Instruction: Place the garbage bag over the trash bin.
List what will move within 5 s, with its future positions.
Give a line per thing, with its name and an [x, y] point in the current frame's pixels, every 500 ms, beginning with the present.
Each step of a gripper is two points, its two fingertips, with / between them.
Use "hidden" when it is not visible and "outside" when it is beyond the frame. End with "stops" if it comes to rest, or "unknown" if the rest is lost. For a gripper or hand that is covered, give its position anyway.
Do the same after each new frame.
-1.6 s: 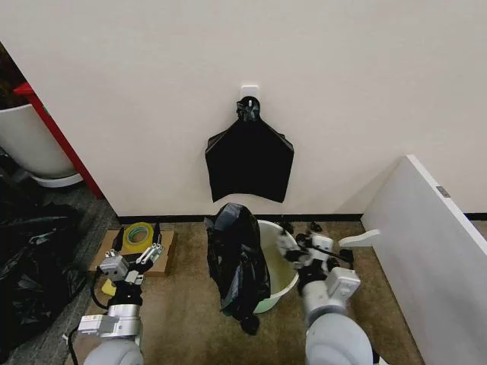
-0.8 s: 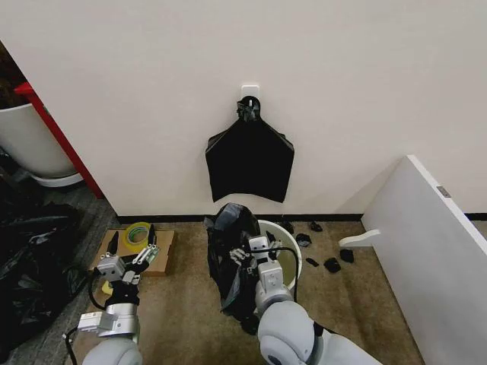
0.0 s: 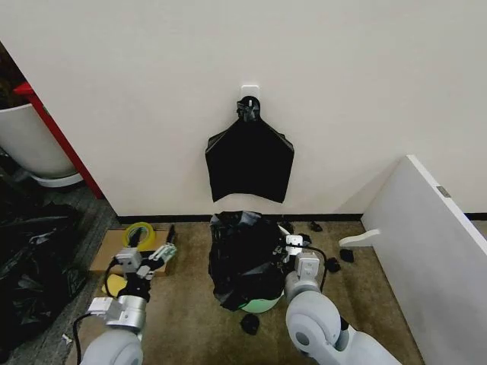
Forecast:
black garbage bag: [246, 259] [244, 260] [243, 261] [241, 262] [239, 262] [233, 262] [230, 244] [237, 232] [232, 238] [229, 236] [228, 222]
pale green trash bin: [256, 266] [256, 266] [256, 266] [257, 266] [256, 266] [248, 264] [228, 259] [230, 249] [229, 242] [227, 236] [227, 227]
robot's left gripper: [138, 230]/[168, 227] [175, 246]/[203, 245] [201, 246]/[229, 246] [211, 246]/[238, 246] [214, 251]/[232, 253] [213, 256]/[216, 256] [192, 243]/[193, 243] [199, 225]/[199, 225] [196, 210]/[197, 211] [194, 201]/[195, 201] [194, 205]/[195, 206]
robot's right gripper: [279, 238]/[279, 238] [269, 247]/[269, 247] [267, 246]/[267, 246] [265, 247]/[265, 247] [261, 248]/[261, 248] [261, 247]/[260, 247] [260, 221]/[260, 221] [288, 222]/[288, 222] [278, 252]/[278, 252] [259, 266]/[256, 266] [281, 228]/[263, 237]

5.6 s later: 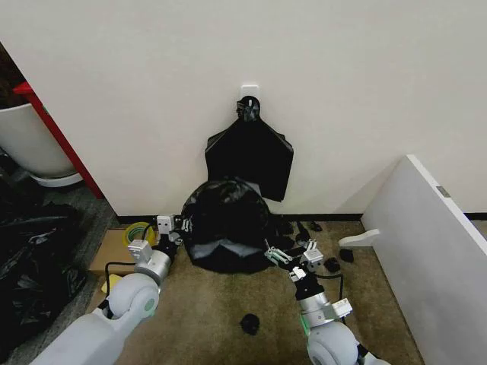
black garbage bag: [228, 226] [230, 228] [231, 229] [230, 227] [231, 227] [237, 228] [234, 231] [238, 235] [243, 243] stops
pale green trash bin: [228, 227] [229, 230] [230, 230] [229, 228] [230, 227] [235, 230] [233, 231] [237, 235] [240, 240] stops
robot's left gripper: [191, 208]/[191, 208] [193, 213]/[193, 213] [194, 215]/[194, 215] [194, 215]/[194, 215] [191, 209]/[191, 209] [195, 216]/[196, 215] [194, 219]/[194, 219] [198, 219]/[198, 219] [205, 217]/[206, 217] stops
robot's right gripper: [295, 221]/[267, 227] [265, 236]/[239, 266] [247, 244]/[228, 269] [245, 250]/[239, 258] [240, 282]/[240, 282] [264, 278]/[264, 279] [286, 255]/[284, 258] [320, 221]/[304, 233] [306, 202]/[282, 229] [297, 210]/[274, 237] [276, 218]/[263, 231]

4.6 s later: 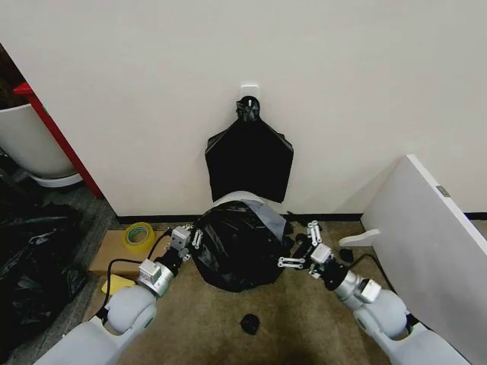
black garbage bag: [240, 246] [240, 246] [243, 245] [245, 244] [245, 243] [243, 242] [243, 242] [243, 241] [243, 236] stops
robot's left gripper: [206, 215]/[206, 216] [206, 216]/[206, 216] [204, 215]/[205, 215] [207, 214]/[207, 214] [207, 210]/[208, 210] [206, 210]/[207, 211] [206, 210]/[206, 210] [207, 210]/[207, 210] [209, 209]/[209, 209] [208, 204]/[208, 204] [206, 219]/[206, 219]
robot's right gripper: [292, 212]/[270, 239] [277, 217]/[266, 229] [278, 219]/[278, 219] [288, 213]/[288, 213] [299, 212]/[299, 212] [299, 199]/[290, 205] [295, 209]/[280, 224] [291, 211]/[284, 217] [295, 208]/[295, 208] [302, 206]/[302, 207] [330, 185]/[314, 187]

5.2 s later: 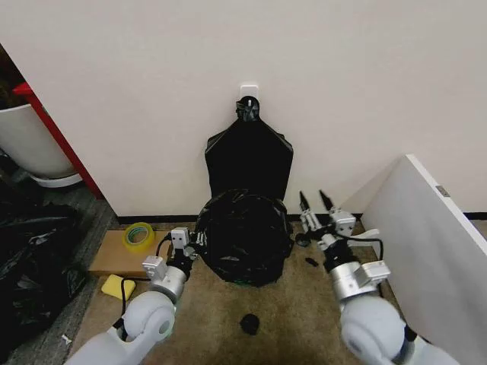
black garbage bag: [243, 237] [250, 236] [257, 237] [259, 238] [256, 238] [253, 238] stops
pale green trash bin: [243, 238] [250, 237] [257, 237] [259, 238] [255, 238] [253, 237] [252, 236] stops
robot's left gripper: [206, 221]/[206, 221] [213, 219]/[213, 219] [221, 216]/[221, 216] [220, 220]/[221, 220] [217, 220]/[217, 220] [217, 218]/[217, 218] [217, 218]/[217, 218] [215, 217]/[215, 217] stops
robot's right gripper: [320, 192]/[304, 193] [275, 225]/[275, 225] [264, 231]/[264, 231] [264, 213]/[264, 213] [261, 220]/[261, 220] [254, 243]/[254, 243] [265, 228]/[265, 228] [250, 244]/[250, 244] [261, 241]/[261, 241] [255, 239]/[255, 239] [262, 230]/[262, 230]

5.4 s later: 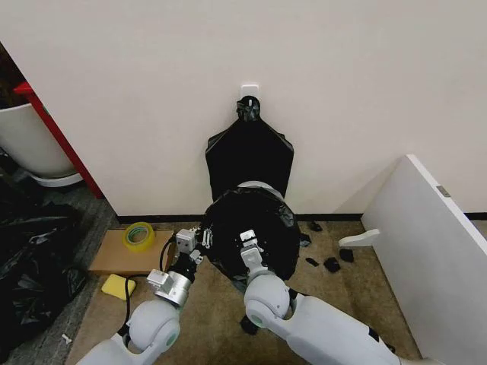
black garbage bag: [250, 237] [245, 236] [239, 235] [234, 233] [233, 232] [233, 231] [234, 230] [236, 228] [238, 230] [243, 248] [247, 264]
pale green trash bin: [250, 233] [244, 232] [239, 232] [234, 232] [233, 231] [232, 231] [233, 230] [234, 229] [236, 230] [242, 245] [248, 258]
robot's left gripper: [211, 214]/[212, 214] [213, 214]/[214, 214] [203, 210]/[203, 210] [196, 214]/[197, 214] [196, 219]/[196, 219] [197, 222]/[197, 222] [196, 220]/[196, 220] [197, 221]/[198, 221] [199, 224]/[199, 224] [198, 222]/[199, 222] [213, 237]/[213, 237]
robot's right gripper: [251, 233]/[251, 233] [265, 233]/[265, 233] [235, 220]/[234, 220] [233, 212]/[219, 226] [293, 231]/[262, 240] [296, 251]/[266, 263] [297, 244]/[270, 258] [298, 231]/[274, 245] [324, 222]/[295, 230] [317, 237]/[288, 244] [323, 193]/[296, 207]

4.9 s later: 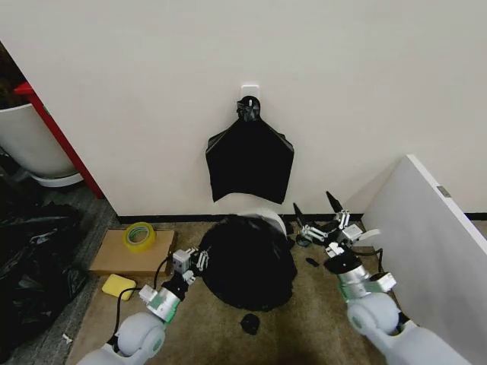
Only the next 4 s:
black garbage bag: [247, 262] [248, 269] [246, 266] [242, 259] [243, 268] [245, 276] stops
pale green trash bin: [247, 257] [249, 259] [247, 256] [243, 252] [244, 265] [245, 278] [244, 284] stops
robot's left gripper: [211, 234]/[211, 234] [215, 237]/[216, 237] [215, 233]/[215, 233] [208, 227]/[208, 228] [211, 245]/[212, 245] [205, 274]/[205, 274] [197, 266]/[207, 264] [190, 273]/[215, 269] [181, 225]/[212, 223]
robot's right gripper: [328, 193]/[300, 203] [306, 209]/[287, 235] [300, 209]/[280, 233] [315, 193]/[291, 215] [311, 181]/[278, 207] [311, 179]/[276, 206] [309, 185]/[276, 210] [312, 189]/[280, 212] [333, 186]/[299, 199]

